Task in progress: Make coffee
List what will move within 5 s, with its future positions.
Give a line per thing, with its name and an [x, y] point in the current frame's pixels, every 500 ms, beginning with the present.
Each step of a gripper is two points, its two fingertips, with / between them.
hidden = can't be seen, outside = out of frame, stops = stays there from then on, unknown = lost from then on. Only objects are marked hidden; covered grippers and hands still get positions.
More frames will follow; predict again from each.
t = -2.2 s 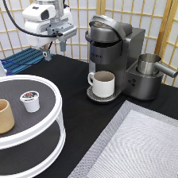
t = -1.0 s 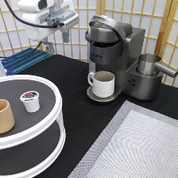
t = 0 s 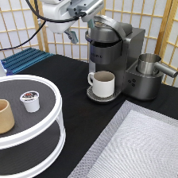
grey coffee maker lid with handle: [107, 30] [107, 29] [108, 26] [109, 23] [109, 20] [110, 19] stops
robot gripper: [76, 43]/[92, 28] [79, 40]/[96, 26] [81, 26]/[99, 18] [83, 13]/[101, 9] [85, 4]/[101, 4] [86, 3]/[99, 5] outside outside [74, 9]/[89, 5] [65, 22]/[87, 17] [63, 23]/[92, 20]

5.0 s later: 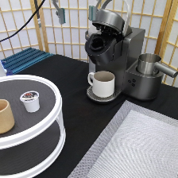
robot gripper: [63, 23]/[92, 20] [53, 32]/[80, 34] [43, 40]/[69, 48] [32, 49]/[56, 61] [21, 59]/[42, 73] [20, 69]/[40, 82] [21, 77]/[42, 89] [22, 84]/[43, 97] [22, 90]/[42, 103] [20, 93]/[39, 106] [21, 93]/[36, 105]

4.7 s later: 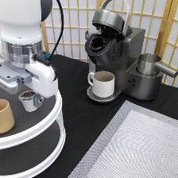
white coffee pod: [29, 101] [28, 101] [35, 98] [43, 77] [59, 58] [74, 41] [81, 26] [85, 19] [88, 24] [90, 30] [91, 37]
robot gripper: [19, 93]/[37, 107] [22, 93]/[36, 104] [28, 90]/[41, 99] [35, 70]/[49, 78] [50, 53]/[64, 58] [65, 40]/[80, 41] [73, 27]/[85, 26] [78, 20]/[89, 19] [81, 25]/[92, 25] [84, 30]/[94, 30] [85, 36]/[95, 37]

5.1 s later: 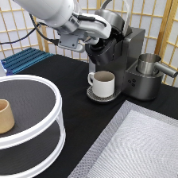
white coffee pod: [92, 39] [97, 41] [98, 43] [96, 43] [96, 42] [97, 41] [98, 40] stops
robot gripper: [85, 38]/[96, 39] [91, 41]/[101, 41] [92, 43]/[103, 44] [90, 43]/[101, 44] [89, 42]/[100, 43] [90, 42]/[101, 42] [92, 41]/[103, 41] [93, 40]/[105, 41] [88, 39]/[108, 41] [83, 36]/[104, 40] [82, 21]/[104, 24]

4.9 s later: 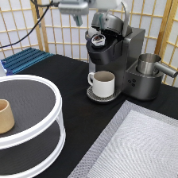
white coffee pod: [98, 41] [98, 41] [98, 41] [99, 41] [103, 42] hidden hidden hidden hidden hidden hidden
grey coffee maker lid with handle: [109, 20] [109, 20] [109, 20] [109, 21] [107, 26] [107, 30] [107, 29] [107, 29] [107, 29] [106, 31] [106, 35]
robot gripper: [80, 26]/[102, 29] [90, 1]/[113, 1] outside [96, 10]/[116, 13] [94, 23]/[114, 27] [89, 33]/[109, 41] [87, 23]/[106, 31] [85, 6]/[104, 13] [90, 3]/[110, 8] [91, 11]/[110, 17] [94, 24]/[112, 32]

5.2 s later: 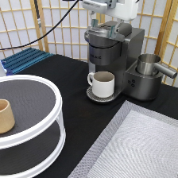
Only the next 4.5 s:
grey coffee maker lid with handle: [105, 36] [106, 35] [106, 33] [106, 33] [106, 35] [106, 36] [106, 36] [106, 35] [106, 32] [106, 32]
robot gripper: [95, 29]/[113, 38] [95, 23]/[114, 31] [96, 9]/[116, 14] [91, 16]/[109, 23] [89, 23]/[107, 31] [88, 27]/[106, 36] [88, 27]/[106, 36] [89, 22]/[107, 31] [94, 6]/[114, 11] [98, 12]/[119, 15]

